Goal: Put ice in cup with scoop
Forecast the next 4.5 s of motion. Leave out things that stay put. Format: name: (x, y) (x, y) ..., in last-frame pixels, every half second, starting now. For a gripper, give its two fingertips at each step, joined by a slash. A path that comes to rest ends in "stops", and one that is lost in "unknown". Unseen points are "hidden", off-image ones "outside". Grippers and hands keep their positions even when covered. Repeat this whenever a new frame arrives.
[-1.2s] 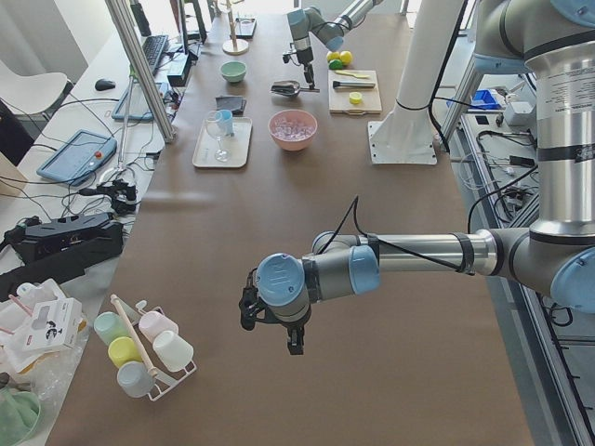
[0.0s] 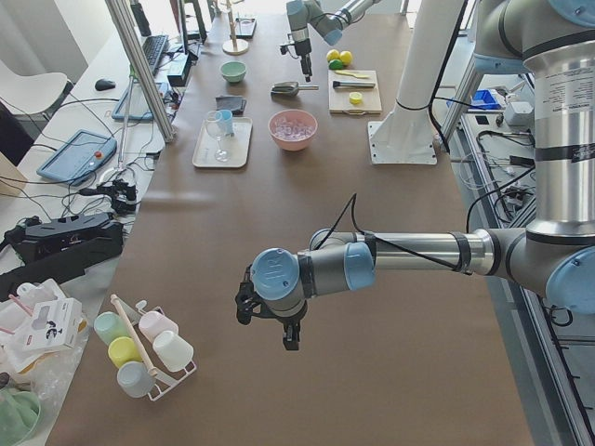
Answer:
robot's left gripper: (295, 339)/(296, 303) (293, 338)/(295, 302) (294, 338)/(295, 302) (296, 340)/(297, 304) (298, 343)/(298, 307) (299, 344)/(299, 308) (289, 338)/(292, 302) (289, 341)/(292, 305) (290, 346)/(293, 310) (290, 351)/(293, 315)
robot's right gripper: (309, 78)/(311, 73) (300, 57)/(300, 52) (300, 29)/(298, 21) (310, 11)/(308, 2) (314, 8)/outside (309, 3)/outside (305, 5)/outside stops

